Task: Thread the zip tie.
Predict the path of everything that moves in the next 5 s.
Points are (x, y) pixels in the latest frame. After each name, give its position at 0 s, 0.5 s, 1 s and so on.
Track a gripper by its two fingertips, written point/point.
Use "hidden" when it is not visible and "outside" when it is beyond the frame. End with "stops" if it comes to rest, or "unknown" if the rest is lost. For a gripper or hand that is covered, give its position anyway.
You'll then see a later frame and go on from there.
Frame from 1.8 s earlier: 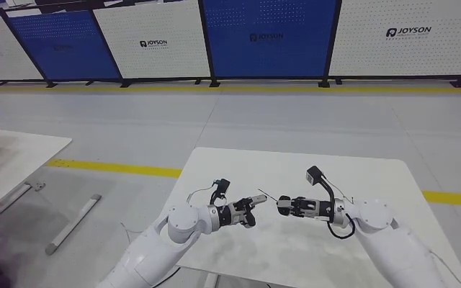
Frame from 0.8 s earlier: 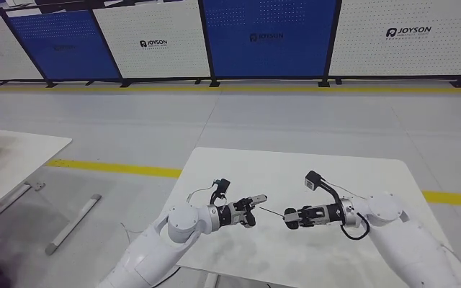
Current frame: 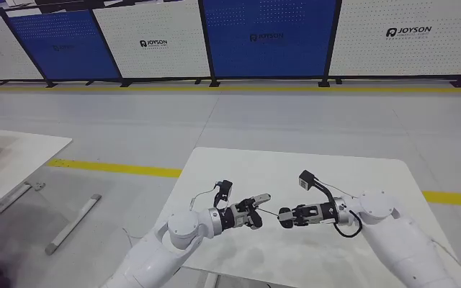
black zip tie: (268, 212) (269, 207) (270, 202) (268, 202) (267, 202) (267, 201) (266, 201) (266, 200) (265, 198) (260, 192) (254, 190)
robot's left gripper: (260, 218)/(270, 194) (256, 208)/(262, 181) (258, 216)/(267, 189) (259, 211)/(266, 184) (259, 209)/(266, 184) (266, 204)/(270, 190) (269, 198)/(269, 198) (268, 197)/(268, 196) (268, 198)/(268, 198) (263, 190)/(263, 189) (254, 187)/(254, 187)
robot's right gripper: (277, 218)/(277, 218) (278, 213)/(278, 213) (279, 208)/(279, 208) (279, 208)/(279, 208) (275, 209)/(275, 209) (275, 209)/(275, 209) (275, 209)/(275, 209) (274, 208)/(274, 209) (281, 199)/(284, 210) (291, 192)/(293, 207) (291, 192)/(293, 207)

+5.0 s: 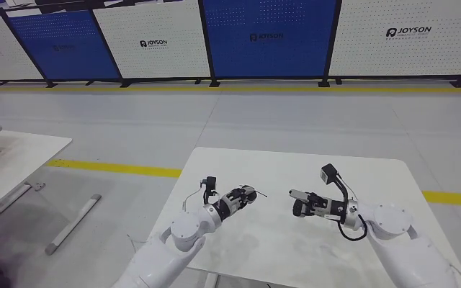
black zip tie: (254, 190) (246, 192) (242, 169) (235, 160) (243, 177) (247, 189) (244, 181) (239, 168) (239, 162) (249, 193) (250, 195)
robot's left gripper: (254, 187)/(254, 187) (247, 188)/(247, 188) (242, 167)/(242, 166) (234, 154)/(233, 154) (242, 168)/(242, 168) (249, 188)/(249, 187) (248, 181)/(248, 181) (234, 153)/(234, 153) (239, 158)/(239, 158) (250, 190)/(250, 190) (251, 192)/(251, 192)

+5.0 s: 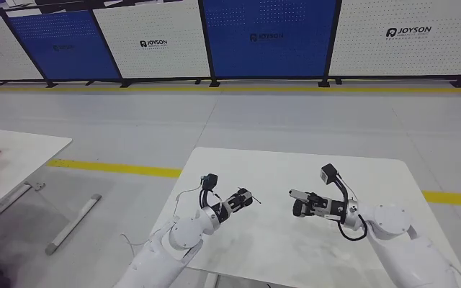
black zip tie: (250, 195) (246, 174) (247, 171) (242, 166) (260, 194) (265, 203) (265, 193) (262, 188) (261, 190) stops
robot's left gripper: (251, 192)/(251, 192) (247, 170)/(247, 170) (247, 168)/(247, 168) (242, 163)/(242, 163) (262, 193)/(262, 193) (267, 201)/(267, 201) (266, 190)/(266, 189) (263, 184)/(263, 184) (262, 186)/(262, 186) stops
robot's right gripper: (291, 192)/(293, 207) (291, 192)/(293, 207) (291, 192)/(293, 207) (291, 192)/(293, 207) (291, 192)/(293, 207) (291, 192)/(293, 207) (291, 192)/(293, 207) (291, 192)/(293, 207) (291, 192)/(293, 207) (291, 192)/(293, 207) (298, 192)/(311, 201)

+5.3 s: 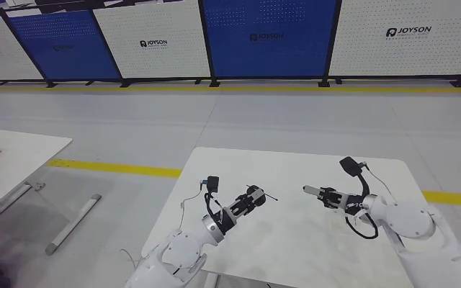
robot's right gripper: (304, 188)/(325, 198) (309, 187)/(332, 194) (318, 202)/(347, 199) (317, 203)/(347, 200) (319, 211)/(350, 207) (326, 205)/(360, 206) (327, 206)/(365, 210) (332, 202)/(373, 211) (328, 204)/(366, 210) (329, 208)/(368, 213) (336, 210)/(367, 215)

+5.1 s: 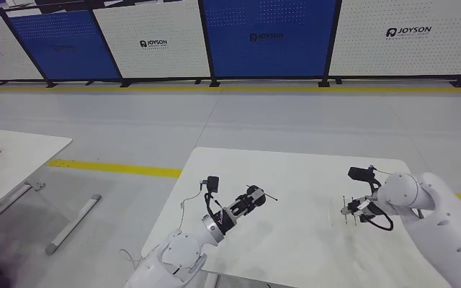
robot's right gripper: (339, 212)/(362, 216) (341, 211)/(358, 214) (336, 203)/(354, 206) (332, 199)/(360, 204) (326, 198)/(357, 203) (324, 200)/(356, 203) (325, 203)/(362, 205) (326, 204)/(363, 204) (330, 207)/(358, 208) (336, 207)/(353, 208) (337, 208)/(350, 210)

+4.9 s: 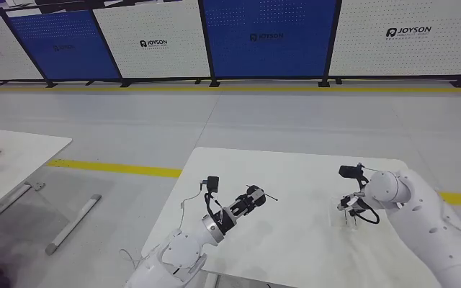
black zip tie: (345, 210) (345, 210) (344, 210) (343, 208) (343, 205) (344, 201) (342, 191) (341, 191) (340, 193) (340, 196) (341, 201)
robot's right gripper: (336, 208)/(351, 210) (338, 209)/(348, 210) (339, 209)/(347, 210) (342, 209)/(342, 209) (341, 205)/(341, 205) (343, 201)/(343, 201) (340, 191)/(341, 191) (340, 195)/(340, 195) (340, 195)/(340, 195) (336, 193)/(336, 193) (339, 200)/(340, 200)

